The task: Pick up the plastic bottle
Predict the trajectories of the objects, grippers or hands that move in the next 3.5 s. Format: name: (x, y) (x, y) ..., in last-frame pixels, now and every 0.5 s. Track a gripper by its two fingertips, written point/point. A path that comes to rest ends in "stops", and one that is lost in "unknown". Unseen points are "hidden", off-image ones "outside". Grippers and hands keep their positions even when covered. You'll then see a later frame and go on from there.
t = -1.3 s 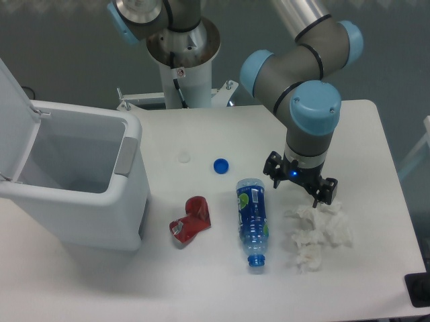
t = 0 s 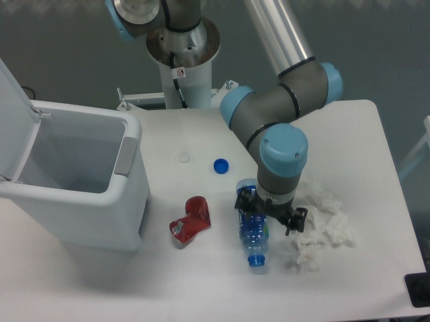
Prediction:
clear plastic bottle with blue label: (253, 220) (253, 220) (253, 220) (253, 220) (254, 220) (258, 215) (276, 198) (299, 177)
gripper: (284, 231)/(249, 216) (291, 256)/(252, 250) (289, 265)/(250, 261) (276, 267)/(243, 262) (269, 267)/(248, 264) (262, 262)/(256, 261) (271, 253)/(267, 253) (301, 227)/(300, 227)

